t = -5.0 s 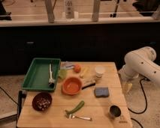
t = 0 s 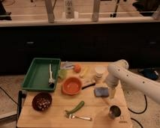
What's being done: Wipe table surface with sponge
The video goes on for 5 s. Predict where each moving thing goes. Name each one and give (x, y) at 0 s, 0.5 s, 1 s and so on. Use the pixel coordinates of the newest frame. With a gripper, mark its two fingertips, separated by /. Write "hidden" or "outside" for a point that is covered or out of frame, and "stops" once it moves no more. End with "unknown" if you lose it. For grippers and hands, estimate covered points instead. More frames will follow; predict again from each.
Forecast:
robot's right gripper: (111, 99)/(104, 84) (111, 99)/(104, 85) (111, 99)/(104, 85) (111, 99)/(104, 85) (111, 99)/(104, 85) (111, 99)/(104, 85) (111, 99)/(104, 85) (111, 99)/(104, 85) (109, 101)/(102, 86) (106, 99)/(102, 89) (105, 95)/(104, 93)

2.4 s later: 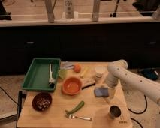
blue sponge: (102, 92) (102, 92) (102, 92) (102, 92) (102, 92) (102, 92) (102, 92) (106, 92) (108, 90) (102, 90) (104, 100)
robot's right gripper: (111, 99)/(104, 85) (111, 99)/(104, 85) (111, 99)/(104, 85) (109, 100)/(103, 86) (107, 100)/(101, 88) (105, 95)/(104, 93) (105, 94)/(104, 93) (109, 94)/(109, 93) (112, 92)/(111, 91) (105, 92)/(104, 91) (106, 101)/(106, 100)

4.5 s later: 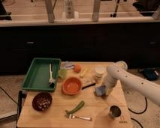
blue sponge: (102, 90) (104, 100) (110, 98) (107, 92) (104, 94) (103, 96) (110, 94) (106, 91) (100, 92) (102, 97) (107, 96)
robot's right gripper: (105, 92)/(104, 91) (106, 101)/(106, 100) (113, 98)/(112, 97) (110, 91)/(110, 90) (103, 92)/(102, 91) (106, 97)/(105, 96) (114, 95)/(113, 94) (108, 90)/(107, 89) (100, 91)/(100, 90) (104, 97)/(103, 96) (110, 95)/(110, 94)

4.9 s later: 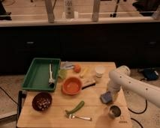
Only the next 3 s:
blue sponge: (108, 97) (104, 93) (99, 91) (98, 95) stops
robot's right gripper: (110, 96)/(109, 96) (109, 90)/(108, 89) (101, 91)/(100, 90) (100, 94)/(99, 93) stops

